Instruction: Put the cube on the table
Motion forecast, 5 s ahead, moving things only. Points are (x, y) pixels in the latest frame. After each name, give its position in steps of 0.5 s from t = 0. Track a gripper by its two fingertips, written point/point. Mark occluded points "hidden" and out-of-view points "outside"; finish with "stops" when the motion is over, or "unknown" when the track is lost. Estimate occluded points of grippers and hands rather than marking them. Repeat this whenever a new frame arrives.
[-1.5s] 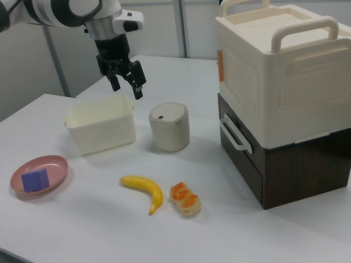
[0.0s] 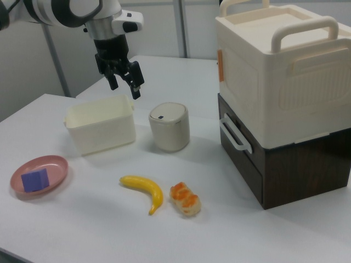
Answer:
gripper: (136, 97)/(116, 89) (135, 99)/(115, 91) (132, 103)/(112, 94) (132, 105)/(111, 97) (126, 113)/(104, 108) (102, 121)/(79, 119) (78, 125)/(56, 125) (52, 139)/(31, 140) (35, 162)/(14, 166) (39, 171)/(18, 177) (43, 177)/(22, 183)

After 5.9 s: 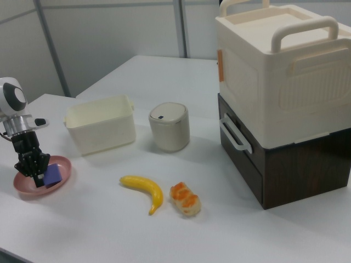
purple cube: (49, 175) (48, 175) (47, 174) (46, 173) (46, 173) (49, 171) (60, 165) (71, 160) (83, 157) (99, 160) (114, 164)
gripper: (42, 186)/(39, 187) (42, 183)/(41, 183) (44, 176)/(44, 176) (51, 162)/(41, 163) (48, 157)/(33, 158) (54, 168)/(41, 169) (53, 171)/(47, 170) (58, 160)/(53, 159) (96, 155)/(93, 153) (110, 153)/(106, 151) (122, 134)/(118, 130)

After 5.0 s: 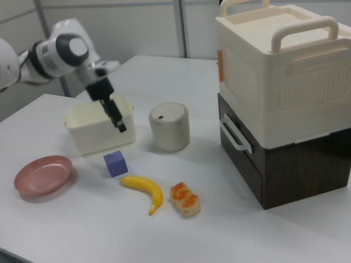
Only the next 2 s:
gripper: (124, 131)/(119, 127) (136, 108)/(120, 99) (142, 106)/(123, 95) (144, 105)/(124, 94) (138, 96)/(118, 86)

